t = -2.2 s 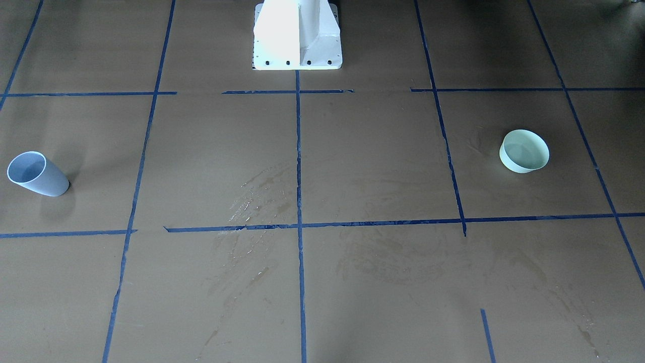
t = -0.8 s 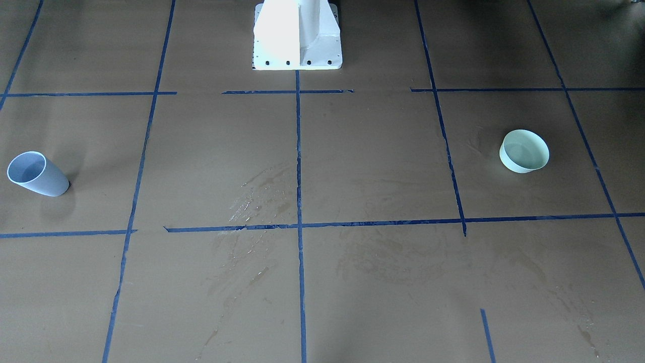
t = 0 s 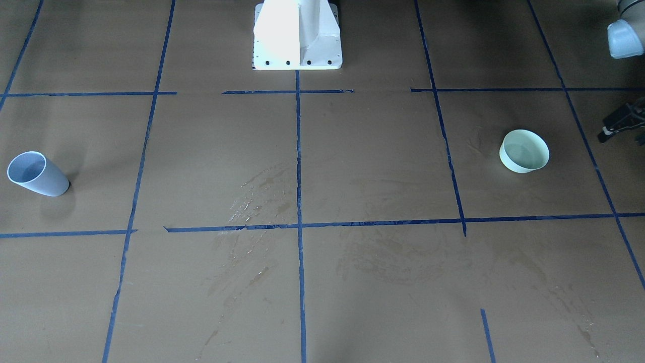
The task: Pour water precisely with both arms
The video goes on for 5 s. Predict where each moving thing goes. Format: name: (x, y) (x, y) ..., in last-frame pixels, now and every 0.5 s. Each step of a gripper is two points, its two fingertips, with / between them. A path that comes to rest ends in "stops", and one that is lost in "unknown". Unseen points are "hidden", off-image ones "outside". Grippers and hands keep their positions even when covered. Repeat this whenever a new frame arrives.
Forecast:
pale green bowl: (524, 151) (524, 151) (523, 151) (518, 150) (492, 151) (436, 166) (335, 169) (310, 171) (297, 172) stops
robot's left gripper: (634, 144)/(599, 142) (569, 152)/(539, 153) (551, 154)/(525, 156) (537, 156)/(529, 156) (512, 154)/(511, 154) (454, 171)/(453, 171) (354, 170)/(352, 170) (318, 174)/(317, 174) (322, 174)/(312, 174) (371, 162)/(337, 162) (468, 139)/(429, 134)

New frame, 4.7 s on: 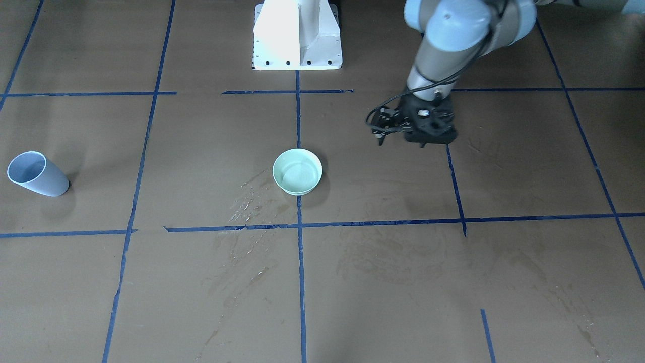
robot's left gripper: (418, 147)/(380, 145) (496, 136)/(456, 130) (495, 134)/(455, 131) (487, 133)/(447, 131) (482, 132)/(442, 130) stops
robot's right gripper: outside outside (18, 117)/outside (44, 114)/(3, 119) (47, 127)/(7, 132) (56, 142)/(17, 144) (62, 151)/(23, 152) (64, 161)/(24, 161) (65, 166)/(25, 165) stops

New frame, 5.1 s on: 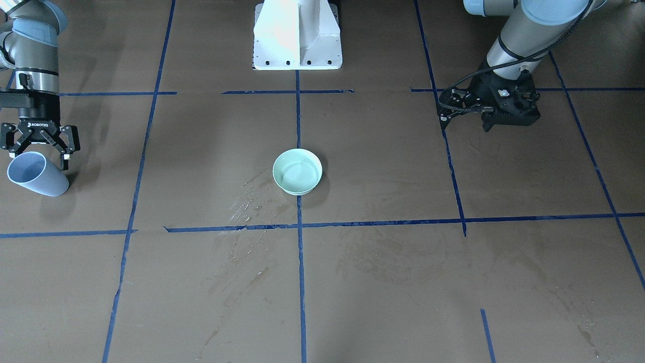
light blue cup: (38, 174) (38, 175) (38, 176) (37, 176) (40, 174) (50, 172) (82, 169) (123, 166) (191, 159) (247, 153) (254, 151)
robot's left gripper: (480, 131)/(441, 128) (480, 131)/(441, 128) (480, 131)/(441, 128) (480, 131)/(441, 128) (480, 131)/(441, 128) (480, 130)/(441, 128) (479, 130)/(440, 128) (474, 129)/(435, 126) (467, 129)/(429, 126) stops
robot's right gripper: (63, 170)/(22, 169) (61, 171)/(20, 170) (60, 177)/(18, 176) (62, 184)/(21, 182) (56, 186)/(22, 185) (68, 180)/(31, 181) (99, 175)/(60, 178) (144, 178)/(105, 183) (213, 179)/(179, 182) (262, 163)/(234, 161) (268, 161)/(245, 156)

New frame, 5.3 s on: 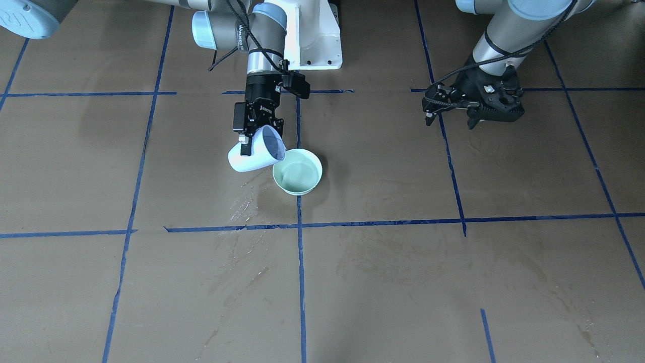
light blue cup: (257, 150) (256, 150) (256, 150) (255, 150) (255, 150) (255, 150) (255, 150) (253, 150) (250, 150) (247, 150) (185, 157)
robot's right gripper: (266, 161)/(247, 157) (264, 162)/(248, 157) (263, 162)/(248, 157) (263, 162)/(248, 157) (263, 162)/(248, 157) (264, 162)/(248, 157) (264, 162)/(247, 157) (270, 161)/(250, 157) (276, 162)/(248, 161) (269, 161)/(235, 165) (210, 167)/(172, 170)

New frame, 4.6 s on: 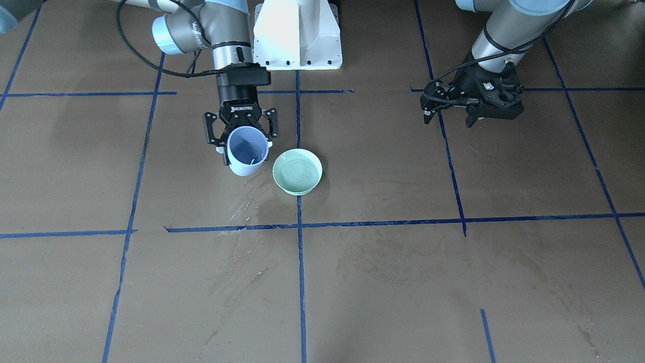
light blue cup: (247, 150) (174, 158) (108, 168) (55, 181) (43, 187) (33, 192) (28, 195) stops
robot's right gripper: (263, 161)/(229, 166) (198, 170)/(160, 173) (119, 182)/(79, 183) (80, 191)/(42, 191) (58, 202)/(21, 203) (49, 204)/(13, 205) (48, 204)/(13, 206) (50, 203)/(10, 204) (49, 201)/(6, 202) (45, 200)/(3, 201) (42, 197)/outside

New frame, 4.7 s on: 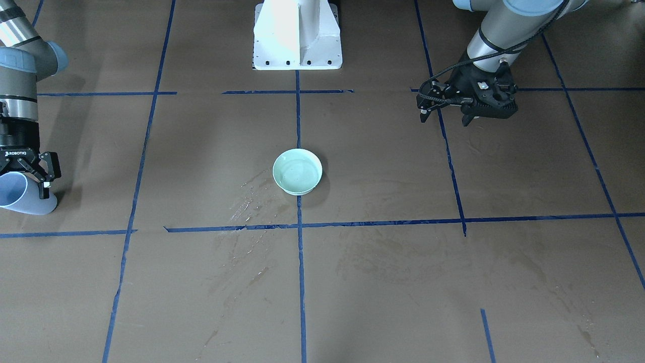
robot's left gripper: (459, 125)/(421, 122) (459, 125)/(421, 122) (460, 126)/(421, 122) (460, 126)/(421, 122) (460, 125)/(421, 122) (458, 122)/(420, 119) (457, 121)/(419, 118) (454, 121)/(416, 117) (453, 121)/(415, 117) (452, 121)/(414, 117) (427, 120)/(390, 117)
robot's right gripper: (43, 199)/(1, 200) (41, 194)/outside (44, 188)/(2, 191) (46, 178)/(6, 183) (38, 163)/outside (11, 145)/outside outside outside outside outside outside

